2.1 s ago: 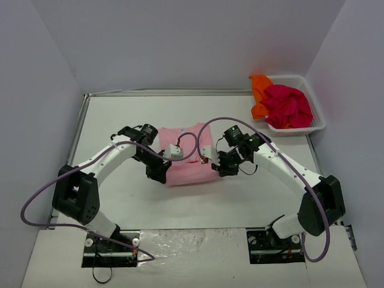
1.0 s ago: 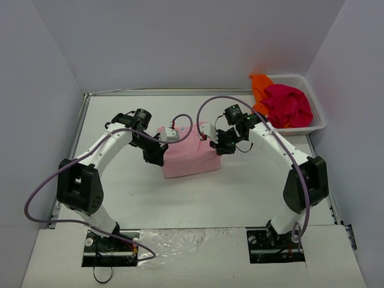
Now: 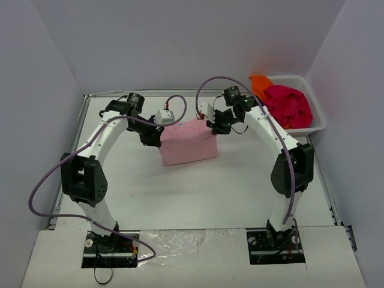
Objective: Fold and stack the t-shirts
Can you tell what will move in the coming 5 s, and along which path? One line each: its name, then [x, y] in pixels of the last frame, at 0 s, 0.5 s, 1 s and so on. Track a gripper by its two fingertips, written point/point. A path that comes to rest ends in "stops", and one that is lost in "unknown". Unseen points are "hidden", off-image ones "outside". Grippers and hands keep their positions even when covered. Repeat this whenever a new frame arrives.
pink t-shirt: [188, 143] [187, 139] [186, 134] [185, 132] [185, 131] [186, 136] [188, 147] [189, 157] [188, 157] [187, 156] [188, 153]
robot's left gripper: [160, 145]/[160, 146] [160, 138]/[160, 139] [159, 129]/[159, 130] [157, 128]/[157, 129] [155, 132]/[155, 133] [159, 135]/[159, 136] [161, 145]/[162, 146] [162, 152]/[163, 153] [164, 140]/[165, 141] [163, 141]/[164, 142] [164, 136]/[165, 137]
robot's right gripper: [213, 133]/[213, 132] [208, 123]/[208, 122] [205, 115]/[205, 114] [200, 116]/[200, 115] [197, 118]/[197, 117] [201, 128]/[201, 127] [206, 140]/[206, 139] [208, 151]/[208, 150] [211, 149]/[211, 148] [214, 148]/[214, 147] [215, 144]/[215, 143]

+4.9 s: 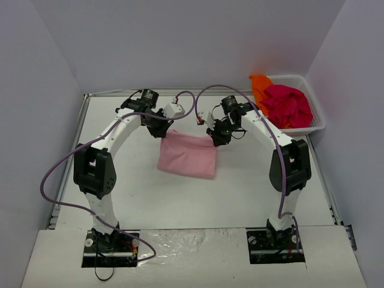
robot's left gripper: [164, 136]/[165, 137] [165, 132]/[166, 133] [166, 121]/[172, 129] [161, 124]/[168, 131] [172, 136]/[173, 136] [172, 141]/[173, 141] [169, 139]/[170, 139] [165, 128]/[169, 131] [116, 117]/[137, 125] [89, 144]/[112, 147] [91, 142]/[114, 145]
robot's right gripper: [215, 145]/[215, 144] [217, 139]/[217, 138] [216, 134]/[219, 127] [214, 131]/[215, 129] [210, 140]/[211, 139] [212, 144]/[212, 143] [214, 144]/[215, 144] [216, 144]/[217, 143] [211, 138]/[214, 132] [193, 148]/[194, 146] [194, 156]/[194, 155]

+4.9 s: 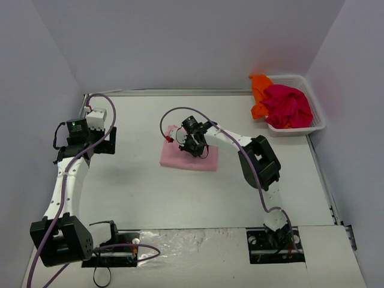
pink t-shirt: [190, 149] [197, 149] [209, 146] [215, 144] [215, 143] [215, 143] [214, 143] [212, 144] [211, 145] stops
robot's left gripper: [90, 142]/[113, 145] [96, 142]/[118, 144] [98, 141]/[120, 144] [102, 142]/[123, 144] [106, 146]/[125, 144] [105, 145]/[124, 144] [110, 146]/[128, 142] [136, 139]/[148, 132] [170, 146]/[181, 138] [179, 149]/[190, 139] [187, 151]/[198, 142]
robot's right gripper: [194, 156]/[194, 155] [202, 155]/[203, 154] [220, 149]/[221, 146] [208, 147]/[210, 137] [202, 165]/[203, 154] [197, 168]/[198, 158] [196, 163]/[196, 161] [192, 158]/[192, 156] [191, 158]/[191, 156] [190, 157]/[190, 156] [188, 155]/[188, 154]

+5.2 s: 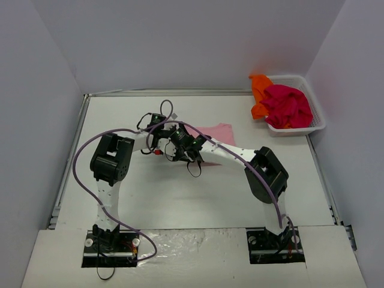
pink t-shirt: [209, 145] [208, 145] [207, 146] [198, 145] [169, 141] [127, 137] [112, 140] [111, 140] [109, 140] stops
robot's left gripper: [189, 151]/[197, 144] [190, 152]/[194, 148] [189, 152]/[190, 151] [184, 151]/[185, 150] [154, 141]/[155, 141] [109, 138]/[110, 137] [91, 142]/[93, 142] [91, 141]/[92, 141] [90, 143]/[91, 143] [82, 144]/[92, 143] [63, 125]/[74, 125]
robot's right gripper: [189, 156]/[189, 154] [189, 156]/[189, 155] [188, 162]/[189, 155] [198, 161]/[200, 143] [230, 163]/[236, 147] [230, 170]/[237, 154] stops

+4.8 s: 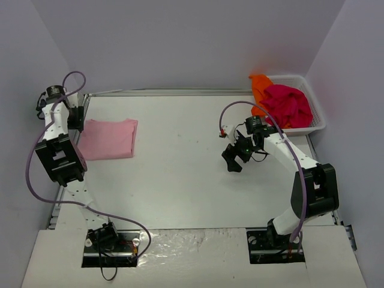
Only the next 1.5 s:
robot's left gripper: [69, 132]/[81, 132] [81, 137]/[90, 136] [101, 152]/[120, 156] [97, 149]/[117, 153]
robot's right gripper: [228, 170]/[237, 154] [229, 170]/[238, 154] [245, 149]/[263, 135] [259, 131]/[283, 124]

